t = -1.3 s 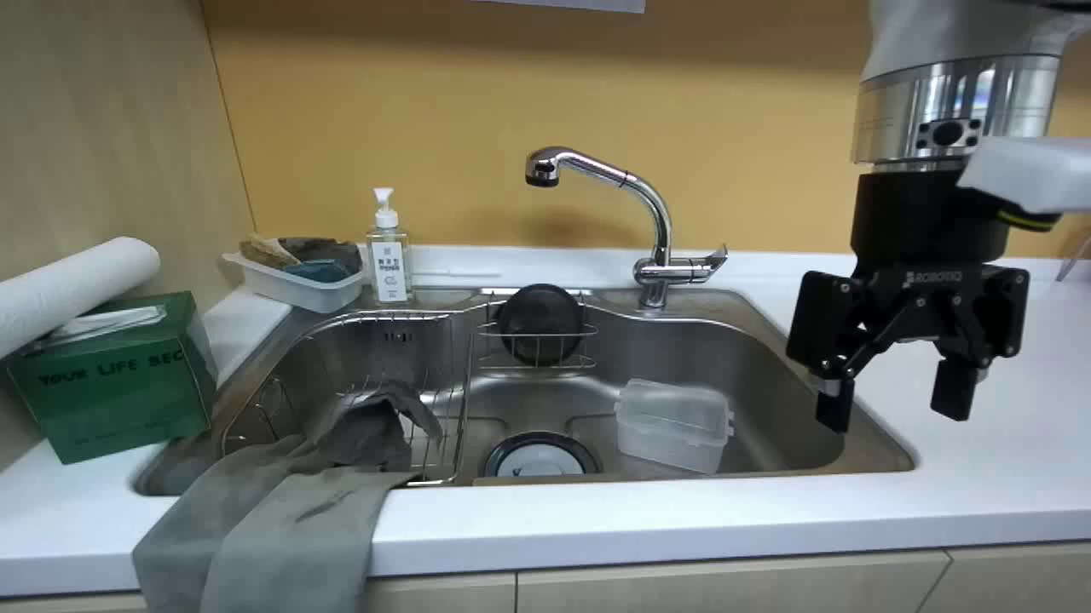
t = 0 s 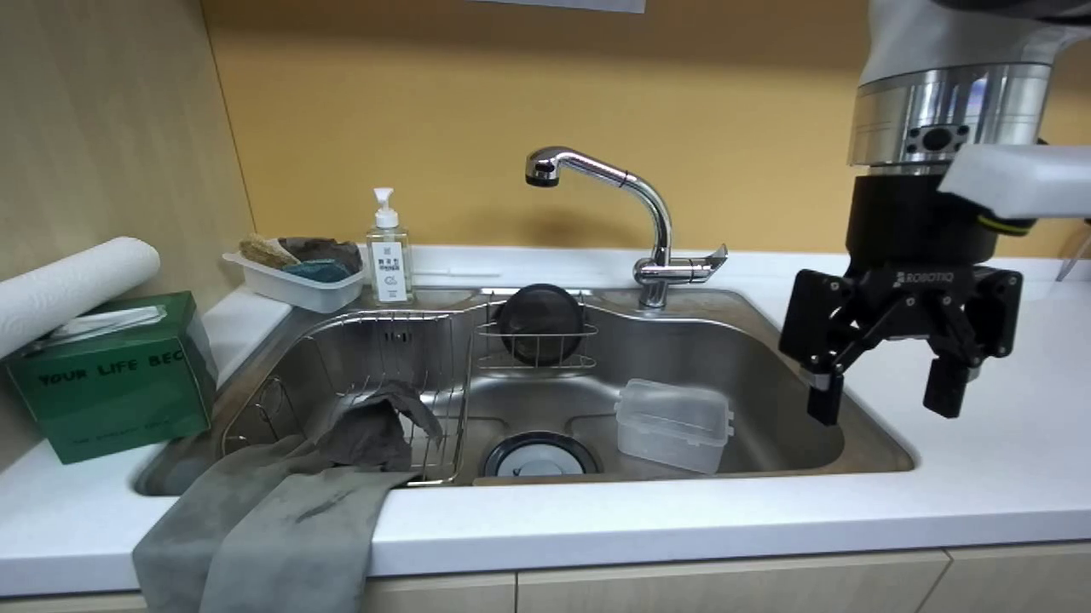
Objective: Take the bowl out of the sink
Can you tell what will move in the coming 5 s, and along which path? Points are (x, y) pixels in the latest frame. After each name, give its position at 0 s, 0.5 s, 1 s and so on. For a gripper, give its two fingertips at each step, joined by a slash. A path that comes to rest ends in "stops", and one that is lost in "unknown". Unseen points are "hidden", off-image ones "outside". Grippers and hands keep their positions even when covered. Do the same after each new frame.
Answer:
gripper: (933, 409)/(823, 417) (867, 381)/(760, 368) (837, 370)/(736, 354) (795, 341)/(710, 335) (729, 340)/(657, 339) (726, 338)/(655, 336) (706, 355)/(641, 358) (680, 371)/(625, 377) (680, 378)/(626, 386) (668, 405)/(618, 415) (643, 410)/(602, 421)

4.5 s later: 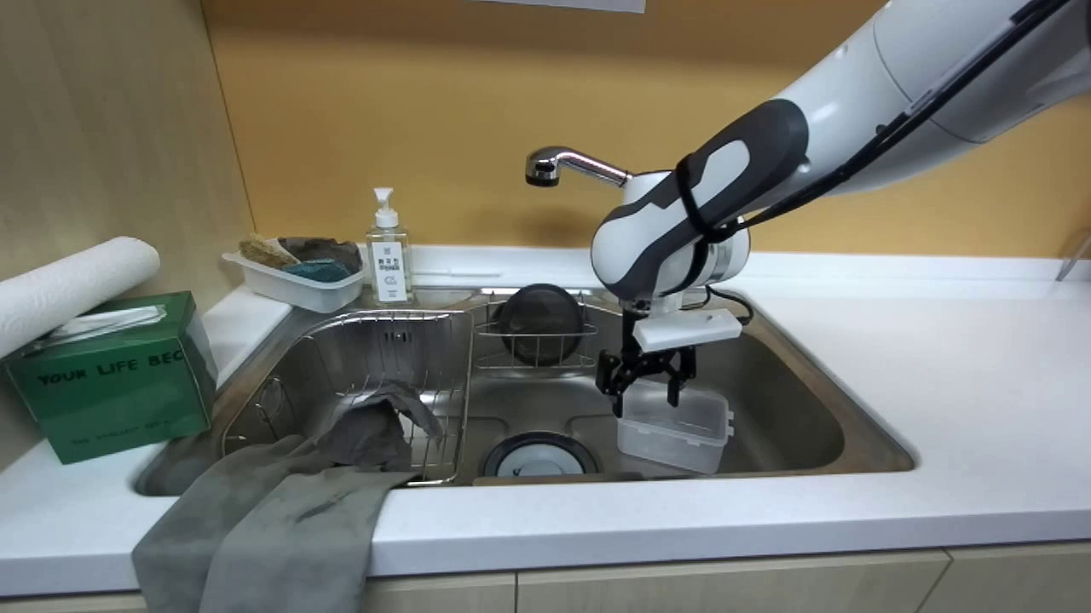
clear plastic container: (673, 426) (679, 428) (685, 431) (689, 432) (687, 414) (699, 380) (742, 354) (807, 347) (862, 363) (911, 379) (934, 390)
gripper: (670, 404)/(620, 414) (644, 409)/(601, 421) (633, 415)/(616, 421) (633, 414)/(630, 415) (631, 405)/(628, 406) (633, 357)/(630, 358) (670, 330)/(668, 331) (735, 312)/(732, 312) (791, 320)/(787, 320) (833, 327)/(829, 327) (864, 334)/(846, 331)

